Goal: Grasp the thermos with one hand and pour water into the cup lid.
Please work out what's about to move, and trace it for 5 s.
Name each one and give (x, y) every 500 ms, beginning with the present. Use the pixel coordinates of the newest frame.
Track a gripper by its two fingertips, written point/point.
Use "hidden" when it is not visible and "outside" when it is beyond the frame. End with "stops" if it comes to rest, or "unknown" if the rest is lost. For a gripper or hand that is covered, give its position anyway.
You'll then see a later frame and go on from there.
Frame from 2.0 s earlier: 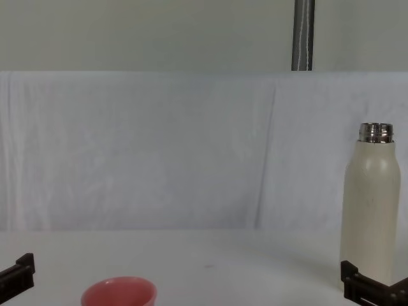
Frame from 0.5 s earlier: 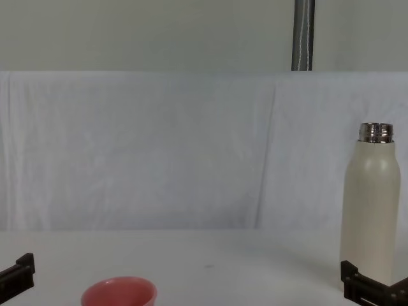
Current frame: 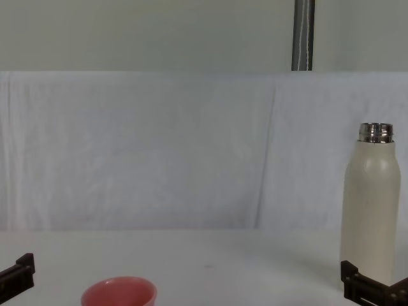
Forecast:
robot's right gripper: (343, 262)/outside (343, 262)/outside (343, 262)/outside (343, 262)/outside (343, 262)/outside (343, 262)/outside (343, 251)/(407, 246) (363, 226)/outside (361, 223)/outside (350, 227)/(403, 229) (346, 231)/(398, 232)

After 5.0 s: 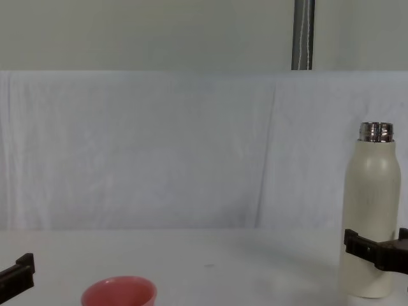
cream thermos bottle: (370, 214) (370, 214) (370, 214) (370, 214) (369, 213) (366, 213) (365, 213) (365, 213) (365, 202) (366, 176) (361, 158)
robot's right gripper: (346, 231)/(398, 232) (348, 228)/(400, 229) (347, 217)/(397, 218) (341, 220)/(390, 221) (339, 226)/(387, 227) (332, 222)/(379, 223) (332, 222)/(378, 223) (333, 222)/(378, 223) (333, 219)/(378, 220) (344, 191)/(391, 180) (332, 183)/(377, 158)

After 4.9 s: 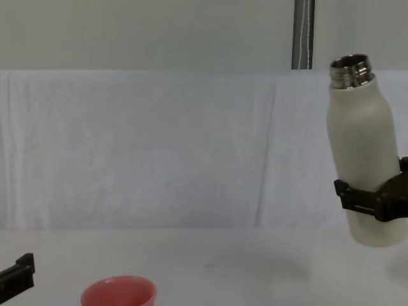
cream thermos bottle: (366, 156) (340, 168) (319, 177) (298, 184) (276, 194) (258, 204) (241, 211) (222, 219) (218, 222) (218, 227) (213, 234)
robot's right gripper: (335, 181)/(381, 158) (317, 201)/(359, 166) (299, 213)/(338, 173) (280, 221)/(317, 179) (264, 231)/(297, 184) (254, 239)/(280, 187) (243, 243)/(265, 191) (226, 252)/(244, 196) (226, 246)/(242, 191) (227, 250)/(240, 195) (227, 255)/(237, 199)

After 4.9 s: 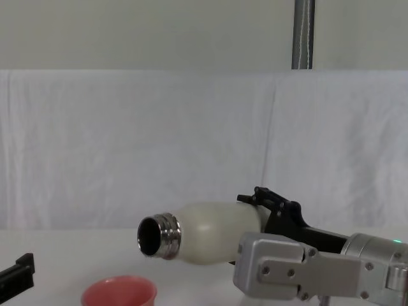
cream thermos bottle: (214, 233) (208, 235) (201, 233) (198, 228) (196, 228) (194, 232) (195, 232) (195, 231) stops
robot's right gripper: (227, 255)/(238, 199) (224, 255)/(233, 199) (218, 252)/(226, 196) (214, 247)/(222, 191) (212, 246)/(220, 190) (210, 250)/(217, 193) (213, 249)/(219, 192) (213, 247)/(219, 190) stops

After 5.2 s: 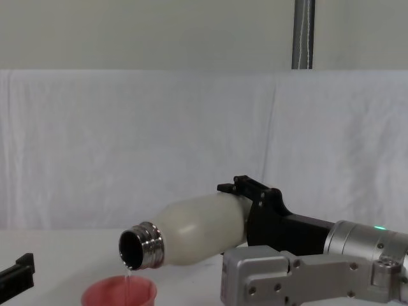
cream thermos bottle: (195, 229) (195, 229) (195, 229) (196, 229) (197, 230) (198, 231) (198, 231) (198, 231) (199, 231) (201, 227) (221, 197)
robot's right gripper: (213, 244)/(218, 188) (213, 244)/(217, 188) (213, 245)/(218, 188) (214, 245)/(219, 189) (215, 246)/(220, 189) (215, 246)/(220, 189) (216, 245)/(220, 189) (215, 245)/(219, 189) (217, 247)/(221, 191) (217, 247)/(224, 190) (225, 233)/(245, 179)

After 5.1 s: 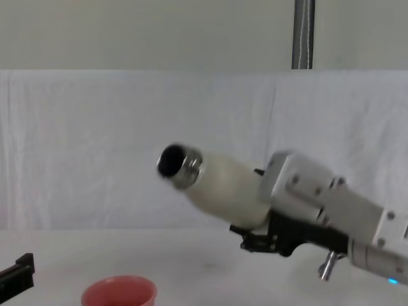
cream thermos bottle: (226, 189) (297, 151) (354, 151) (390, 172) (403, 187) (379, 193) (354, 200) (339, 207) (330, 214) stops
robot's right gripper: (229, 226)/(252, 175) (277, 178)/(316, 148) (324, 172)/(369, 159) (356, 189)/(403, 186) (368, 199)/outside (352, 205)/(399, 203) (320, 213)/(364, 210) (307, 218)/(350, 216) (300, 225)/(342, 223) stops

